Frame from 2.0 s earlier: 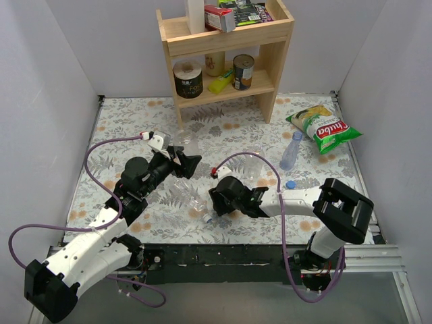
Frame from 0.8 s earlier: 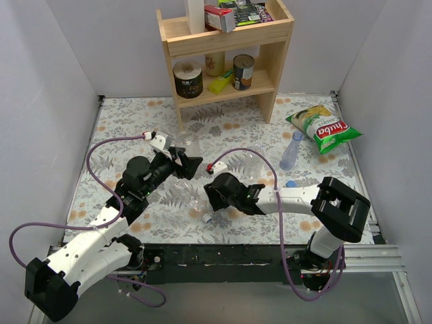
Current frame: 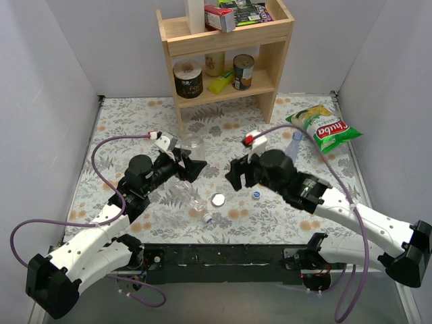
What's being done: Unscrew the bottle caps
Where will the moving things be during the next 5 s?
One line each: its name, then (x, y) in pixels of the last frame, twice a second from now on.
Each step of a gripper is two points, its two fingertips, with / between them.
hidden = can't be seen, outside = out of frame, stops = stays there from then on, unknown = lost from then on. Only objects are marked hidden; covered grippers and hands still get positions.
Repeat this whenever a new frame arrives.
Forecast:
clear wide-mouth jar: (192, 151) (210, 170) (213, 177) (215, 177) (217, 173) (218, 171) (218, 173) (218, 175) (218, 176) (218, 176) hidden
robot's left gripper: (192, 152)/(206, 161) (211, 169)/(219, 183) (214, 172)/(221, 188) (214, 175)/(221, 190) (210, 167)/(222, 186) (175, 147)/(197, 158) (159, 146)/(183, 151) (159, 147)/(184, 152) (160, 148)/(184, 153) (163, 148)/(187, 153) (152, 148)/(174, 146)
robot's right gripper: (226, 175)/(242, 165) (213, 157)/(223, 145) (207, 167)/(215, 156) (203, 174)/(211, 164) (209, 170)/(219, 159) (212, 161)/(226, 149) (202, 169)/(216, 158) (203, 169)/(218, 159) (205, 171)/(221, 161) (203, 165)/(221, 153) (194, 185)/(207, 171)

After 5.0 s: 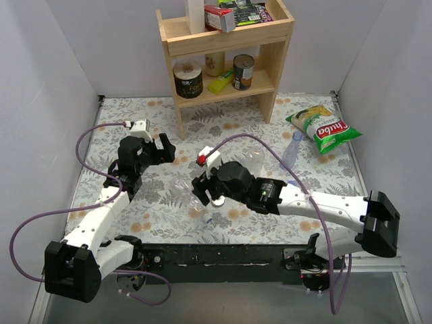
clear plastic bottle: (189, 197) (188, 197) (186, 197) (189, 200) (200, 211) (209, 226) (211, 234) (211, 237) (217, 213) (214, 170) (212, 161)
blue and white bottle cap: (207, 218) hidden hidden hidden hidden hidden hidden hidden hidden (227, 139) (223, 138)
robot's left gripper: (152, 148)/(175, 147) (156, 148)/(178, 147) (156, 148)/(178, 147) (156, 147)/(178, 146) (188, 152)/(199, 168) (216, 201)/(214, 221) (225, 230)/(222, 250) (224, 238)/(224, 249) (226, 206)/(229, 218) (218, 158)/(228, 166) (209, 156)/(220, 163)
robot's right gripper: (193, 189)/(206, 176) (203, 221)/(213, 210) (202, 222)/(210, 212) (203, 222)/(207, 217) (226, 225)/(228, 221) (239, 240)/(239, 238) (242, 245)/(242, 243) (242, 244)/(243, 242) (242, 208)/(245, 203) (235, 148)/(243, 142) (225, 135)/(235, 131)

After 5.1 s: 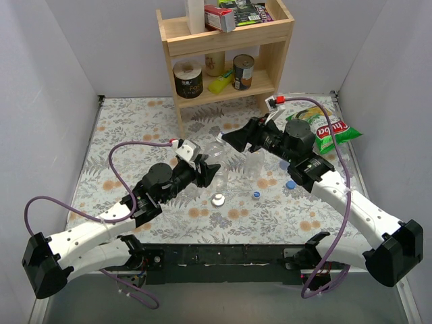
clear plastic bottle: (211, 161) (211, 161) (211, 161) (212, 166) (213, 175) (212, 174) (207, 161) (207, 158) (208, 160) (210, 162) (211, 167)
robot's left gripper: (209, 156)/(220, 163) (210, 157)/(220, 164) (211, 157)/(220, 164) (214, 158)/(220, 166) (222, 174)/(223, 184) (220, 167)/(223, 177) (211, 155)/(218, 163) (208, 155)/(217, 162) (210, 157)/(218, 164) (212, 159)/(220, 167) (224, 176)/(226, 188)
robot's right gripper: (223, 135)/(234, 132) (218, 135)/(225, 133) (217, 135)/(220, 133) (215, 135)/(218, 132) (214, 152)/(214, 146) (216, 148)/(221, 134) (216, 134)/(229, 125) (206, 136)/(218, 129) (203, 137)/(212, 132) (205, 136)/(210, 133) (213, 158)/(212, 152)

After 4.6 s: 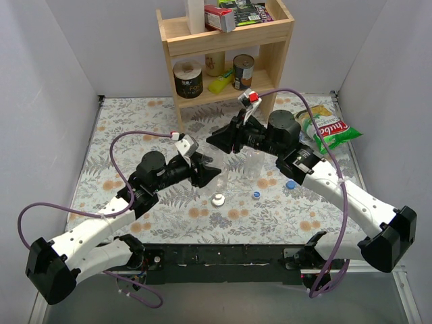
clear plastic bottle: (210, 163) (211, 168) (213, 172) (213, 171) (211, 162) (212, 162) (213, 164) (214, 168) (215, 173) (219, 189) (219, 189)
blue and white bottle cap: hidden hidden hidden (219, 144) (214, 137) (215, 137) (217, 139) (218, 142) (219, 144) (221, 162) (223, 162)
robot's left gripper: (214, 161)/(221, 170) (225, 179)/(226, 191) (224, 178)/(226, 191) (215, 161)/(222, 170) (212, 159)/(220, 166) (213, 159)/(221, 166) (214, 161)/(222, 168) (216, 162)/(224, 170) (220, 167)/(226, 176) (226, 184)/(226, 196) (227, 184)/(226, 195)
robot's right gripper: (207, 138)/(211, 134) (214, 162)/(213, 155) (217, 162)/(218, 142) (227, 143)/(235, 132) (217, 146)/(225, 138) (213, 148)/(221, 141) (211, 146)/(220, 139) (211, 145)/(218, 140) (212, 148)/(215, 143) (216, 169)/(214, 161) (219, 170)/(216, 156)

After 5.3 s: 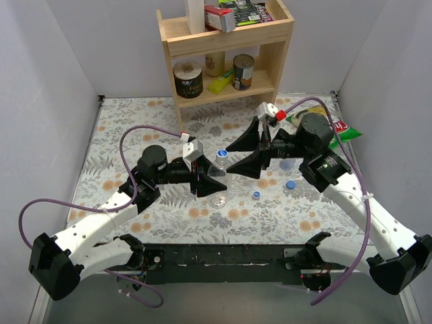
clear plastic bottle: (218, 180) (214, 169) (213, 165) (215, 167) (216, 169) (218, 172) (221, 178) (206, 167) (175, 143) (157, 129) (158, 130)
blue and white bottle cap: (222, 154) (217, 143) (216, 140) (217, 141) hidden hidden (224, 148) hidden hidden hidden hidden
robot's left gripper: (225, 175)/(227, 186) (216, 161)/(223, 169) (216, 162)/(223, 170) (217, 163)/(224, 171) (219, 165)/(226, 173) (220, 166)/(227, 174) (227, 171)/(230, 182) (229, 178)/(231, 189) (170, 128)/(181, 132) (159, 128)/(171, 130) (159, 129)/(171, 131)
robot's right gripper: (226, 168)/(225, 149) (224, 148)/(230, 138) (218, 146)/(224, 139) (215, 146)/(220, 140) (209, 146)/(214, 140) (210, 144)/(214, 140) (214, 150)/(215, 144) (218, 150)/(218, 142) (186, 188)/(188, 180) (178, 213)/(181, 207) (179, 208)/(183, 202)

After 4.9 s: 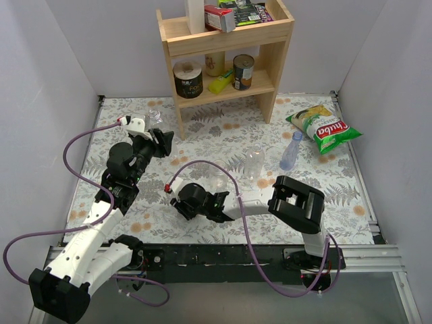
clear plastic bottle: (158, 130) (158, 130) (163, 133) (178, 144) (194, 157) (196, 159) (196, 160) (197, 161) (204, 157) (207, 146) (193, 161)
robot's left gripper: (159, 129)/(171, 131) (159, 129)/(171, 131) (162, 130)/(174, 132) (180, 137)/(190, 143) (200, 151)/(207, 160) (201, 153)/(208, 162) (202, 153)/(209, 163) (203, 154)/(209, 163) (199, 148)/(213, 167) (148, 129)/(170, 131) (124, 131)/(148, 125)
robot's right gripper: (179, 209)/(183, 204) (177, 205)/(182, 198) (181, 203)/(187, 195) (215, 141)/(224, 133) (194, 132)/(202, 124) (191, 134)/(200, 127) (194, 135)/(203, 128) (189, 141)/(197, 134) (193, 138)/(199, 133) (205, 119)/(212, 114) (178, 153)/(183, 148)

